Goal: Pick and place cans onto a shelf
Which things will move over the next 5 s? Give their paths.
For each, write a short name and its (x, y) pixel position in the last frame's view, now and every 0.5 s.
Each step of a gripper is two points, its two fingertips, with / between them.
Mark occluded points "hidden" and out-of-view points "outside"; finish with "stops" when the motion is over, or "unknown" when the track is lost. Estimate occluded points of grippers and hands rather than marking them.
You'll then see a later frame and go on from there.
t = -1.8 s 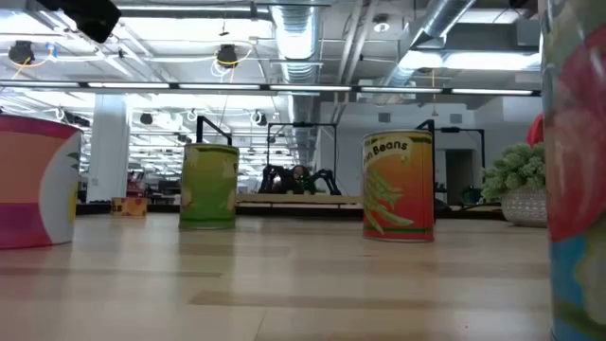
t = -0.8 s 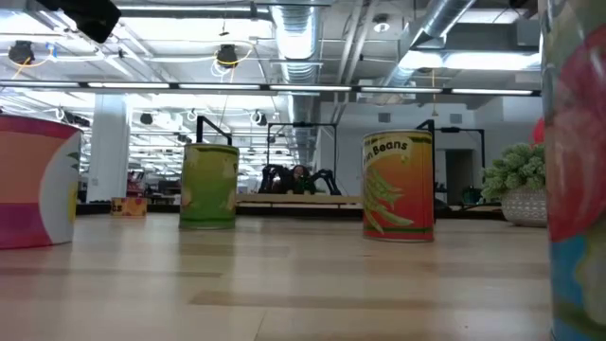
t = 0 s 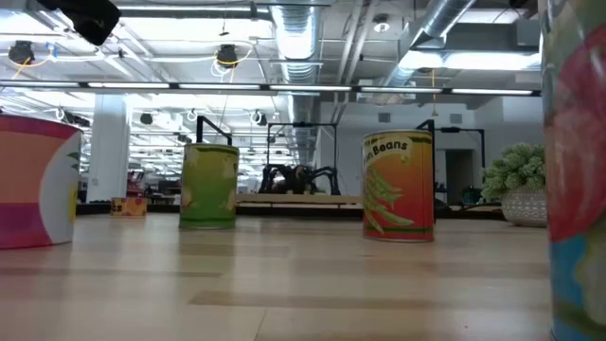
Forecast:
robot's left gripper: (122, 18)/(122, 18) (122, 18)/(122, 18) (122, 17)/(122, 17) (124, 20)/(124, 20) (132, 24)/(132, 24) outside (175, 6)/(175, 6) (187, 39)/(187, 39) (183, 58)/(183, 58) (177, 51)/(177, 51) (168, 88)/(172, 88)
robot's right gripper: outside outside outside outside outside outside outside (420, 19)/(416, 27) (399, 60)/(396, 68) (451, 75)/(447, 83) (472, 97)/(468, 104)

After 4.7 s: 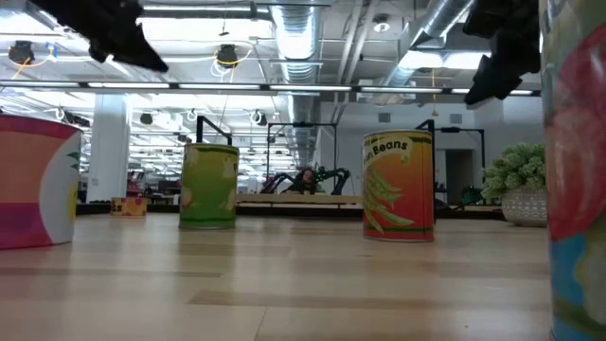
small orange can: (129, 207) (129, 207) (129, 207) (129, 207) (129, 207) (124, 207) (130, 176) (195, 111) (297, 91) (330, 130) (349, 161)
robot's left gripper: (168, 75)/(169, 75) (169, 97)/(172, 97) (147, 157)/(151, 158) (135, 195)/(139, 197) (122, 191)/(126, 194) (120, 206)/(124, 208) (133, 179)/(133, 179) (210, 89)/(210, 89) (309, 81)/(309, 81) (335, 130)/(335, 130) (360, 165)/(360, 165)
robot's right gripper: (470, 94)/(466, 101) (472, 97)/(468, 103) (472, 97)/(468, 104) (473, 97)/(468, 104) (479, 103)/(474, 109) (480, 103)/(475, 109) (483, 106)/(478, 112) (482, 105)/(477, 111) (482, 105)/(477, 111) (488, 110)/(483, 116) (492, 113)/(487, 119)

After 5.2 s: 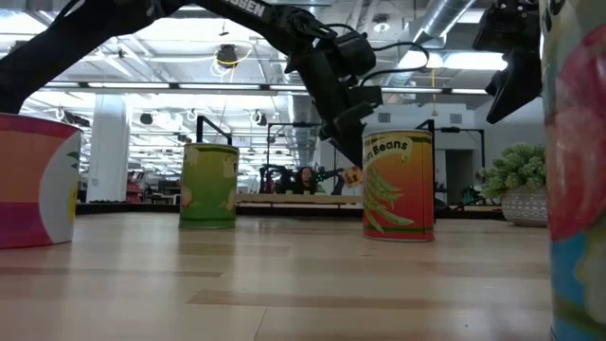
small orange can: (357, 174) (357, 179) (358, 186) stops
robot's left gripper: (363, 167)/(363, 167) (362, 167)/(363, 167) (360, 146)/(362, 146) (364, 159)/(365, 158) (366, 166)/(366, 165) (370, 180)/(371, 180) (367, 174)/(368, 174) (349, 149)/(349, 150) (353, 175)/(354, 175) (364, 185)/(365, 185) (368, 180)/(369, 181)
robot's right gripper: (494, 115)/(489, 120) (495, 115)/(490, 121) (497, 117)/(491, 122) (503, 121)/(498, 126) stops

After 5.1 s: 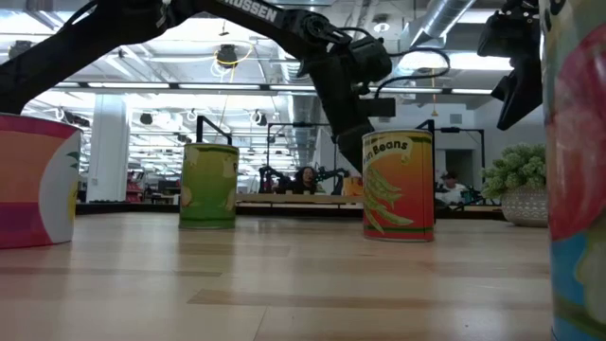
small orange can: (359, 187) (359, 187) (360, 187) (365, 187) (376, 187) (376, 187) (376, 187) (376, 187) (376, 187) hidden hidden
robot's left gripper: (369, 177)/(370, 178) (331, 177)/(331, 179) (335, 178)/(335, 178) (345, 181)/(345, 181) (344, 176)/(344, 176) (356, 175)/(356, 175) (353, 174)/(353, 174) (344, 177)/(344, 177) (346, 188)/(346, 188) (365, 181)/(365, 181) (355, 174)/(355, 174)

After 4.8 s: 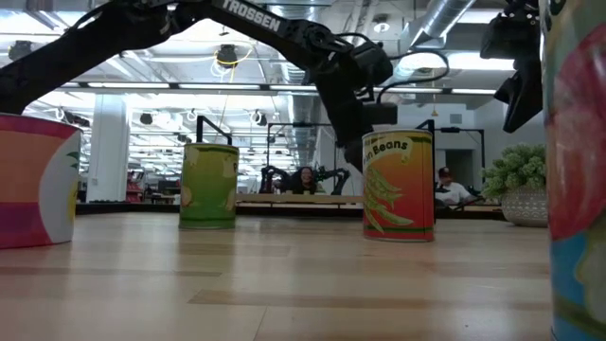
robot's left gripper: (371, 177)/(371, 177) (339, 130)/(339, 130) (312, 29)/(312, 29) (251, 84)/(251, 84) (203, 140)/(203, 140) (223, 149)/(223, 149) (232, 151)/(230, 149) (232, 148)/(223, 141) (242, 150)/(233, 144) (237, 149)/(228, 144) (242, 150)/(234, 144)

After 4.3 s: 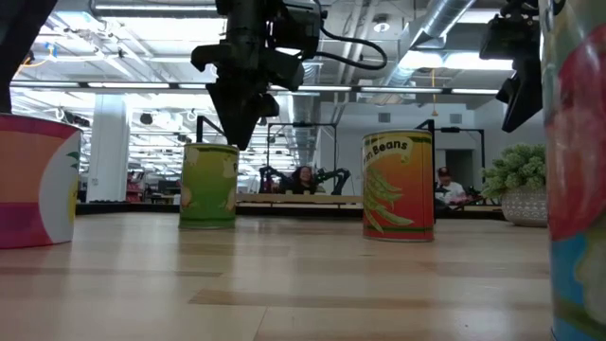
green can of pears: (209, 187) (209, 187) (209, 187) (209, 187) (235, 169) (260, 150) (263, 149) (259, 154) (253, 161) stops
robot's left gripper: (240, 150)/(232, 144) (243, 150)/(234, 144) (237, 153)/(227, 148) (228, 164)/(223, 162) (247, 146)/(247, 146) (267, 114)/(267, 114) (262, 124)/(262, 124) (254, 128)/(254, 128) (248, 133)/(248, 133) (249, 133)/(249, 133) (248, 142)/(248, 142)

